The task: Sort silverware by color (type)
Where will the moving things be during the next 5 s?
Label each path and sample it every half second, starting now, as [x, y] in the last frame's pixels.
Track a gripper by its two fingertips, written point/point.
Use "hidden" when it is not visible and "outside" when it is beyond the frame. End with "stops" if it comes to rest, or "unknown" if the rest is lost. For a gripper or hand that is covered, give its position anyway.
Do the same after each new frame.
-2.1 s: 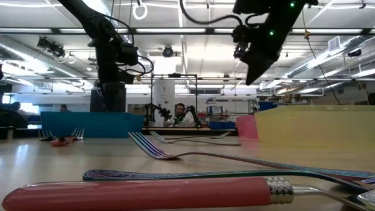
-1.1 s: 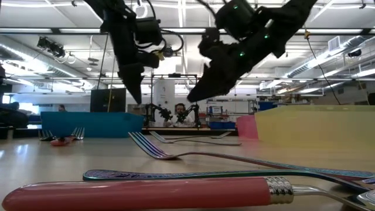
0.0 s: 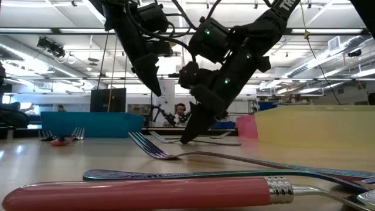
silver fork: [193, 141] [193, 141] [202, 117] [235, 108] [258, 101] hidden hidden hidden hidden hidden hidden
robot's left gripper: [159, 95]/[160, 95] [160, 94]/[161, 95] [160, 94]/[161, 95] [161, 94]/[162, 94] [161, 94]/[162, 94] [165, 92]/[166, 92] [153, 97]/[154, 98] [118, 92]/[116, 92] [122, 78]/[116, 76] [166, 79]/[162, 77] [184, 103]/[178, 100]
robot's right gripper: [184, 144]/[186, 143] [188, 149]/[188, 149] [198, 114]/[198, 114] [231, 76]/[231, 76] [263, 105]/[263, 105] [267, 115]/[268, 114] [268, 116]/[270, 115] [250, 105]/[253, 105] [237, 96]/[239, 96] [231, 90]/[234, 90] [228, 82]/[231, 83]

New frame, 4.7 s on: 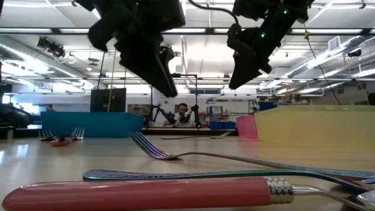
iridescent fork: [246, 159] [246, 159] [246, 159] [246, 159] [241, 158] [217, 139] [199, 114] [193, 103] [186, 100] [166, 95] [146, 90]
robot's left gripper: [174, 95]/[169, 95] [193, 107]/[186, 104] [207, 119]/[199, 117] [210, 160]/[202, 162] [201, 173]/[200, 174] [197, 135]/[197, 136] [191, 114]/[191, 114] [188, 102]/[187, 102] [186, 101]/[186, 101] [179, 86]/[179, 87] [139, 84]/[139, 84]
robot's right gripper: [230, 87]/[233, 88] [229, 79]/[231, 81] [232, 68]/[234, 70] [231, 57]/[234, 61] [231, 57]/[233, 60] [228, 62]/[230, 64] [238, 41]/[239, 44] [248, 43]/[249, 43] [254, 49]/[256, 47] [262, 61]/[264, 60] [262, 63]/[264, 62]

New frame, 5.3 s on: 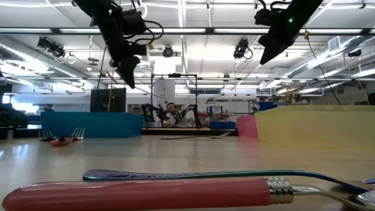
iridescent fork: [134, 87] [110, 95] [118, 92] [131, 78] [148, 64] [171, 56] [187, 48] [193, 42] [194, 40] [194, 43] [195, 46]
robot's left gripper: [133, 87]/[133, 88] [108, 94]/[108, 94] [116, 92]/[117, 92] [134, 75]/[134, 75] [149, 62]/[149, 62] [170, 62]/[170, 62] [189, 48]/[189, 48] [195, 42]/[195, 42] [195, 42]/[196, 42] [196, 44]/[196, 44] [196, 48]/[196, 48]
robot's right gripper: [262, 63]/[264, 62] [263, 68]/[266, 66] [263, 68]/[266, 66] [258, 62]/[261, 60] [259, 66]/[262, 65] [241, 61]/[243, 61] [224, 41]/[225, 43] [203, 42]/[205, 44] [202, 31]/[205, 33] [205, 30]/[207, 32] [201, 35]/[202, 36]

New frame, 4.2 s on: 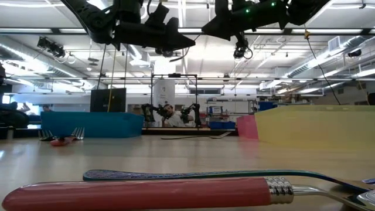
iridescent fork: [194, 40] [194, 44] [195, 48] [206, 54] [254, 73] [282, 99] [285, 106] hidden hidden hidden hidden
robot's left gripper: [195, 43]/[196, 43] [196, 44]/[196, 43] [195, 52]/[196, 52] [195, 58]/[196, 57] [196, 67]/[197, 67] [194, 70]/[195, 70] [185, 77]/[187, 77] [184, 79]/[186, 78] [186, 82]/[187, 81] [197, 65]/[197, 62] [141, 102]/[137, 100]
robot's right gripper: [203, 29]/[205, 32] [205, 28]/[208, 31] [198, 36]/[198, 36] [209, 41]/[209, 41] [253, 68]/[253, 68] [274, 90]/[274, 90] [279, 106]/[280, 104] [271, 108]/[273, 104] [255, 85]/[258, 82] [244, 74]/[248, 74] [232, 59]/[236, 64]

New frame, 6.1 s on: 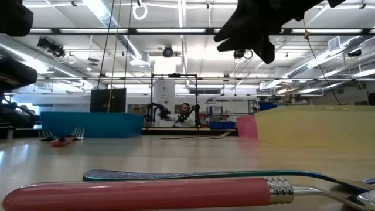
dark metallic fork: hidden hidden hidden hidden [56, 117] [171, 76] [197, 49] [204, 30] [203, 26] [202, 30] [202, 33]
robot's left gripper: outside outside outside outside [53, 120]/[52, 120] [180, 73]/[180, 73] [199, 54]/[199, 54] [206, 27]/[206, 27] [203, 29]/[203, 29] [203, 33]/[203, 32] [203, 35]/[203, 34]
robot's right gripper: [216, 40]/[219, 48] [216, 33]/[218, 42] [216, 33]/[218, 42] [215, 30]/[217, 40] outside/[208, 5] [218, 10]/[218, 17] [219, 22]/[221, 26] [216, 31]/[219, 33] [208, 11]/[211, 13] [205, 11]/[208, 14] [204, 16]/[204, 17]

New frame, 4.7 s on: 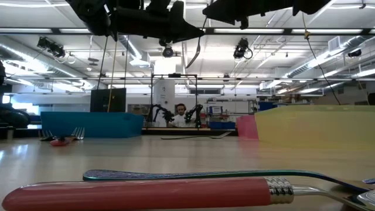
dark metallic fork: [202, 31] [202, 34] [202, 36] [229, 52] [262, 70] [295, 89] [322, 104] hidden hidden hidden hidden
robot's left gripper: [203, 33]/[203, 33] [203, 36]/[203, 36] [203, 38]/[203, 38] [201, 40]/[203, 39] [181, 52]/[184, 54] [174, 58]/[177, 60] [173, 62]/[176, 64] [180, 59]/[183, 61] [193, 46]/[196, 48] [200, 47]/[201, 44] [206, 44]/[206, 36]
robot's right gripper: [204, 12]/[206, 15] [203, 17]/[203, 17] [203, 20]/[203, 20] [225, 35]/[225, 35] [283, 64]/[283, 64] [311, 88]/[311, 88] [317, 107]/[317, 107] [326, 109]/[327, 109] [298, 92]/[299, 95] [252, 65]/[253, 69] [247, 46]/[248, 51]

